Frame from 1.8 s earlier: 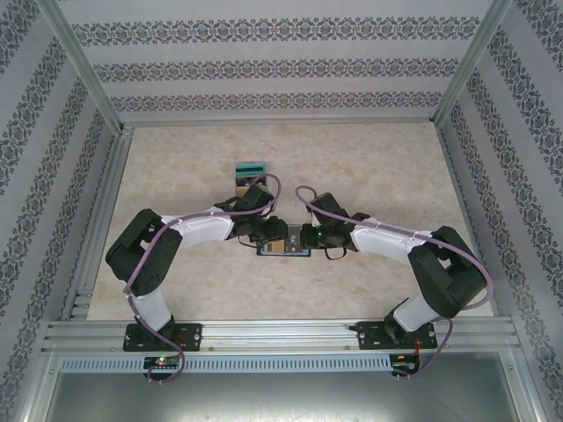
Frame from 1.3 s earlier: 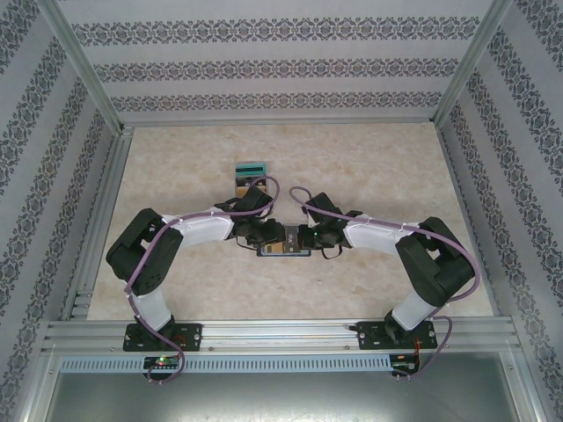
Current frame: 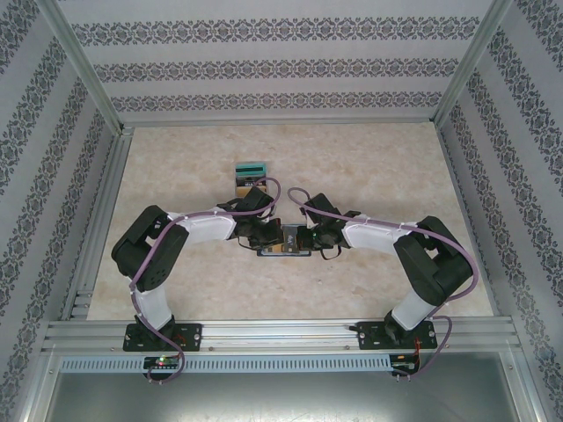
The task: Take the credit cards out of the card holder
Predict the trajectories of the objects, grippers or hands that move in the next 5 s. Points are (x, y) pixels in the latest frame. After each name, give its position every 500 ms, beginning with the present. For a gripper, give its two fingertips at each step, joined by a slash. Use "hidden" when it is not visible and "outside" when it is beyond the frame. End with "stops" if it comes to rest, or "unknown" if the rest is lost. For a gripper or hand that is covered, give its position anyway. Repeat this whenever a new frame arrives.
black credit card: (292, 239) (281, 237) (280, 237) (272, 235) (260, 222) (248, 193) hidden hidden hidden hidden hidden
robot's left gripper: (284, 244)/(284, 244) (275, 241)/(277, 240) (278, 243)/(282, 241) (275, 239)/(275, 239) (255, 230)/(255, 230) (244, 199)/(244, 199) (248, 185)/(248, 185) (252, 184)/(252, 184) (251, 186)/(251, 186) (249, 175)/(250, 180) (246, 166)/(251, 176)
robot's right gripper: (298, 236)/(299, 236) (298, 236)/(299, 236) (298, 236)/(299, 236) (298, 236)/(299, 236) (298, 236)/(301, 236) (298, 203)/(324, 206) (308, 194)/(335, 199) (312, 196)/(339, 201) stops

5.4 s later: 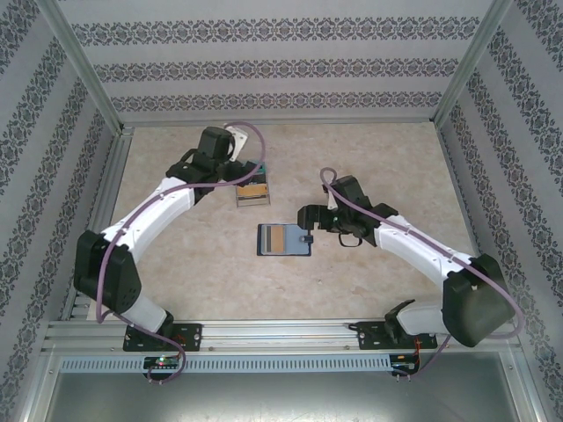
robot's left gripper: (222, 152)/(251, 167) (220, 216)/(242, 208) (257, 241)/(269, 235) (267, 244)/(278, 239) (268, 238)/(280, 234) (267, 240)/(279, 236) (270, 243)/(282, 239) (276, 244)/(290, 239) (275, 243)/(289, 239) stops
robot's right gripper: (302, 210)/(329, 213) (299, 227)/(311, 228) (301, 237)/(307, 237) (301, 237)/(307, 237) (301, 237)/(307, 237) (301, 237)/(307, 237) (301, 237)/(307, 237) (301, 237)/(307, 237) (307, 231)/(317, 231) stops

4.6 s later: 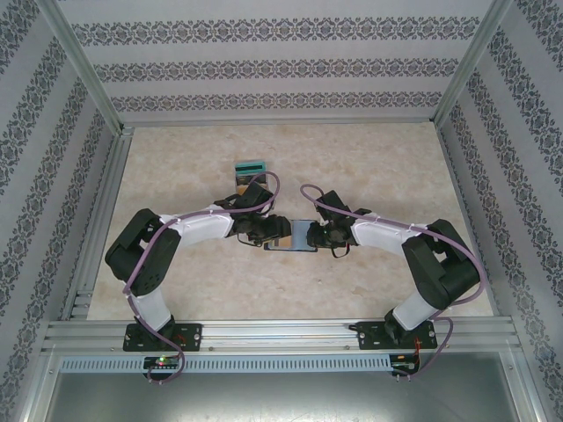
gold credit card: (281, 234) (281, 234) (281, 234) (283, 234) (284, 234) (282, 232) (292, 233) (301, 235) stops
robot's left gripper: (277, 240)/(291, 236) (273, 240)/(288, 236) (273, 240)/(288, 236) (277, 242)/(292, 237) (280, 242)/(294, 237) (292, 233)/(305, 229) (300, 233)/(313, 229) (290, 234)/(299, 231) (290, 236)/(299, 233) (290, 240)/(298, 237) (291, 240)/(297, 238)

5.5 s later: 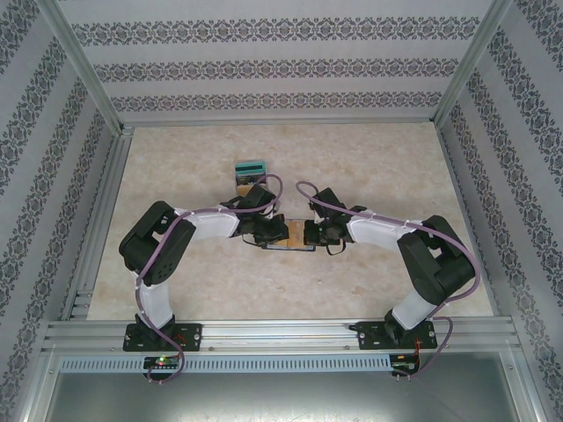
gold credit card: (297, 234) (293, 234) (293, 234) (295, 234) (296, 233) (296, 233) (281, 233) (265, 215) (253, 190) hidden hidden
robot's left gripper: (290, 240)/(290, 239) (284, 235)/(287, 234) (284, 238)/(292, 234) (288, 239)/(295, 236) (291, 239)/(295, 237) (291, 239)/(291, 239) (277, 236)/(277, 236) (260, 217)/(260, 217) (244, 195)/(244, 195) (248, 197)/(248, 198) (249, 192)/(249, 192)
robot's right gripper: (307, 231)/(308, 231) (306, 232)/(307, 232) (306, 232)/(306, 232) (305, 232)/(306, 232) (306, 232)/(307, 232) (306, 232)/(307, 232) (306, 232)/(307, 232) (303, 227)/(312, 228) (306, 198)/(334, 202) stops

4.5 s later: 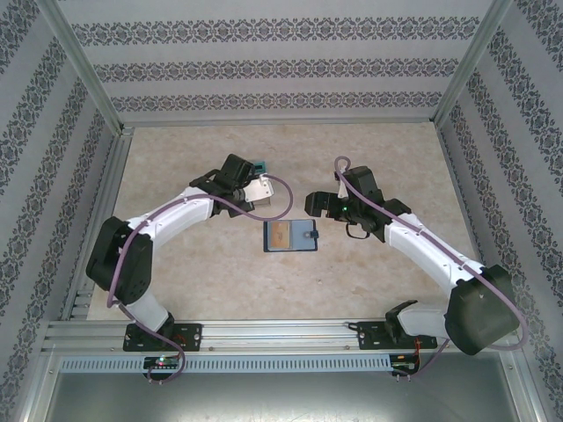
robot's left gripper: (248, 198)/(248, 198) (249, 192)/(249, 192) (252, 191)/(252, 194) (251, 188)/(252, 192) (237, 164)/(258, 185) (213, 179)/(242, 178) (249, 227)/(263, 222) (273, 240)/(283, 237) stops
robot's right gripper: (311, 195)/(338, 200) (310, 198)/(338, 203) (310, 199)/(337, 204) (310, 199)/(337, 205) (306, 204)/(334, 209) (301, 221)/(314, 223) (305, 229)/(317, 230) stops

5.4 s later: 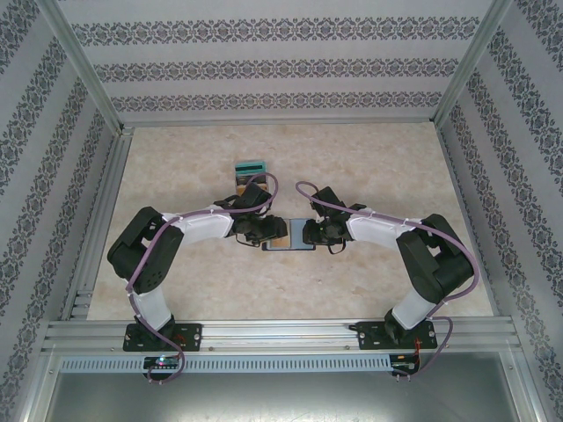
gold credit card: (280, 233) (280, 229) (296, 229) (306, 234) (304, 233) (303, 233) (302, 233) (302, 233) (295, 232) (282, 227) (269, 217)
robot's left gripper: (274, 240)/(287, 236) (287, 238)/(299, 234) (296, 235)/(307, 232) (287, 236)/(295, 234) (286, 237)/(294, 235) (288, 239)/(295, 237) (292, 239)/(296, 237) (294, 239)/(295, 238) (289, 237)/(289, 237) (277, 228)/(277, 227) (261, 211)/(261, 211)
robot's right gripper: (306, 231)/(315, 231) (306, 230)/(315, 231) (311, 231)/(321, 232) (315, 224)/(321, 225) (313, 228)/(314, 229) (310, 228)/(312, 229) (309, 229)/(311, 229) (309, 229)/(310, 229) (308, 229)/(310, 229) (308, 228)/(310, 228) (308, 211)/(326, 214)

